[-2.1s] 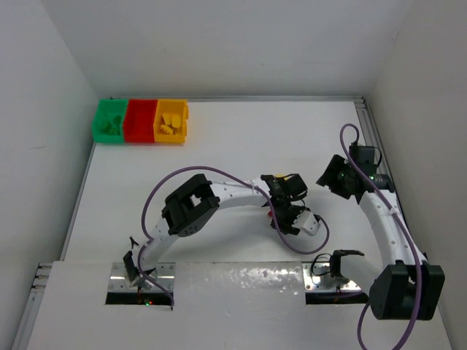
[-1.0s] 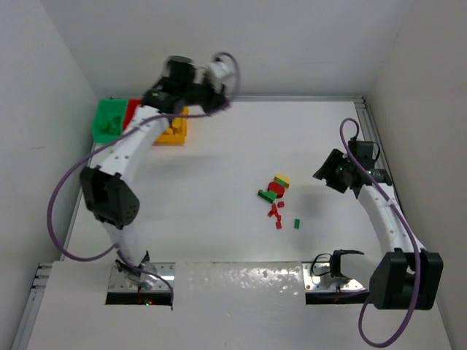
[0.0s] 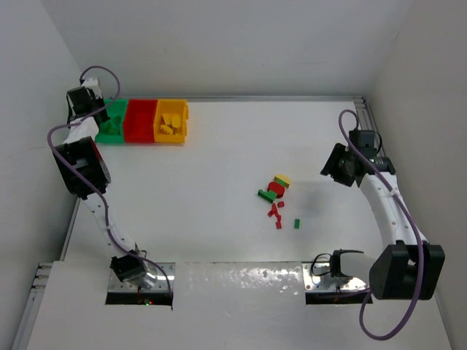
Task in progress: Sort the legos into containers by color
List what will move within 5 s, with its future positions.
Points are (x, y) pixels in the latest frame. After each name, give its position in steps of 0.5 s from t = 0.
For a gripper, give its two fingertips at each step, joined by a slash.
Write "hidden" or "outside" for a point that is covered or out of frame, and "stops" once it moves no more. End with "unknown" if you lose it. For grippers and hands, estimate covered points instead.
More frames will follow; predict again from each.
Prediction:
robot's left gripper: (102, 113)/(105, 113) (101, 112)/(116, 111) (220, 97)/(227, 110) (289, 208)/(281, 221) (299, 209)/(299, 227) (298, 215)/(299, 233) (299, 223)/(299, 231) (304, 218)/(305, 226) (287, 203)/(287, 211) (212, 127)/(217, 132) (103, 111)/(111, 110)
robot's right gripper: (323, 172)/(334, 178) (326, 175)/(339, 181) (324, 174)/(340, 183) (327, 173)/(344, 182) (325, 174)/(341, 183) (325, 174)/(342, 184) (326, 174)/(343, 183) (327, 174)/(344, 183) (335, 166)/(352, 176) (327, 155)/(342, 164) (311, 158)/(326, 166)

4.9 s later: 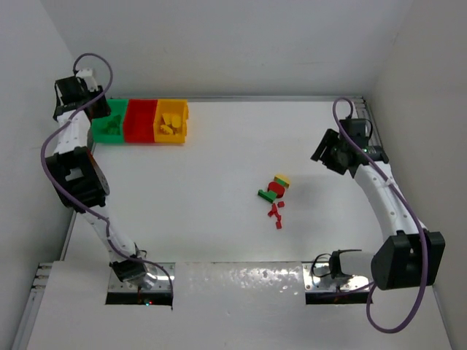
robot's left gripper: (104, 110)/(112, 109) (105, 114)/(112, 113) (101, 113)/(123, 110) (157, 82)/(164, 84) (235, 167)/(238, 176) (265, 205)/(266, 219) (266, 211)/(275, 224) (268, 209)/(274, 216) (268, 212)/(270, 215) (205, 147)/(209, 149) (130, 116)/(134, 116)
robot's right gripper: (313, 157)/(328, 165) (311, 160)/(326, 167) (310, 157)/(326, 163) (303, 191)/(311, 193) (299, 194)/(312, 198) (306, 176)/(320, 180) (308, 174)/(322, 178) (310, 173)/(324, 177) (312, 172)/(326, 176) (309, 170)/(323, 174) (306, 170)/(320, 174)

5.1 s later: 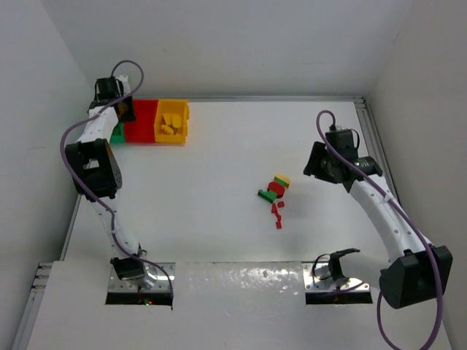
robot's left gripper: (132, 118)/(136, 118) (133, 118)/(146, 118) (142, 99)/(153, 100) (240, 175)/(250, 182) (266, 195)/(277, 201) (278, 225)/(290, 228) (278, 233)/(290, 235) (275, 224)/(285, 226) (268, 220)/(278, 223) (274, 219)/(280, 222) (274, 220)/(278, 222)
robot's right gripper: (306, 170)/(320, 175) (308, 174)/(322, 178) (308, 174)/(322, 178) (313, 173)/(328, 178) (318, 174)/(332, 180) (323, 176)/(337, 183) stops

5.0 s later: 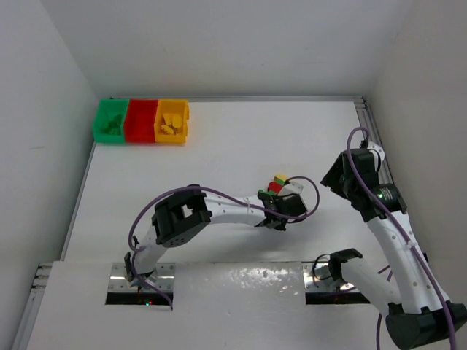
elongated red lego piece: hidden hidden (274, 209) (274, 209) (274, 209) (274, 209) (274, 209) hidden (273, 209) (270, 209) (265, 197)
robot's left gripper: (274, 220)/(278, 222) (257, 208)/(261, 211) (171, 127)/(175, 128) (133, 109)/(137, 108) (133, 112)/(143, 112) (143, 108)/(151, 108) (252, 173)/(261, 181) (264, 208)/(278, 214) (269, 203)/(282, 206) (266, 205)/(272, 206) (270, 201)/(272, 202)
robot's right gripper: (326, 178)/(340, 186) (318, 171)/(332, 178) (312, 157)/(326, 163) (308, 159)/(322, 165) (308, 160)/(322, 165) (310, 160)/(324, 166) (313, 166)/(327, 171) (321, 173)/(335, 179) (323, 177)/(338, 183) stops

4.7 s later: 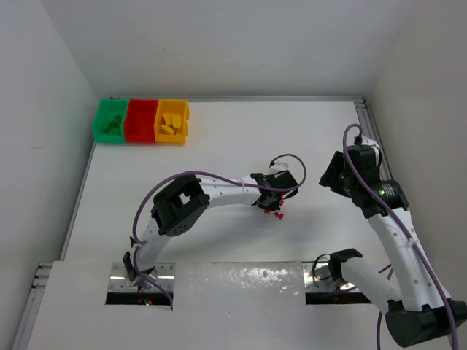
elongated red lego piece: (267, 209) (262, 186) hidden hidden (141, 122) stops
robot's left gripper: (268, 205)/(270, 206) (267, 183)/(270, 184) (146, 123)/(149, 123) (133, 109)/(136, 108) (133, 112)/(144, 112) (179, 102)/(189, 104) (266, 191)/(276, 197) (283, 213)/(292, 220) (280, 215)/(290, 222) (279, 211)/(288, 218) (281, 213)/(287, 217)
robot's right gripper: (324, 178)/(338, 184) (324, 177)/(338, 183) (319, 171)/(333, 177) (317, 171)/(332, 177) (320, 172)/(334, 178) (318, 173)/(333, 179) (320, 173)/(335, 179) (321, 175)/(335, 181) (321, 177)/(335, 183) (323, 178)/(338, 184) (324, 179)/(339, 185)

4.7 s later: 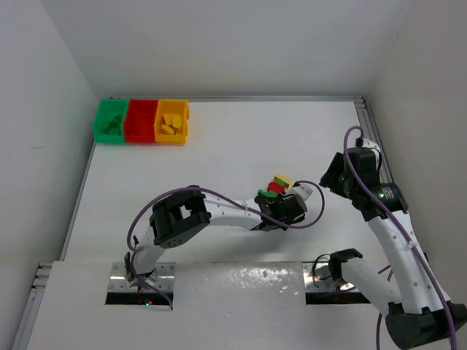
robot's left gripper: (279, 213)/(286, 218) (282, 213)/(286, 217) (282, 213)/(286, 216) (284, 215)/(288, 218) (284, 216)/(287, 218) (281, 211)/(284, 213) (176, 123)/(179, 123) (139, 117)/(142, 117) (133, 119)/(143, 119) (133, 115)/(140, 115) (141, 109)/(146, 108)
robot's right gripper: (324, 178)/(338, 185) (324, 179)/(339, 186) (325, 178)/(339, 185) (325, 180)/(340, 186) (327, 180)/(341, 187) (332, 172)/(347, 179) (327, 171)/(341, 178) (324, 175)/(338, 181) (326, 177)/(340, 184) stops

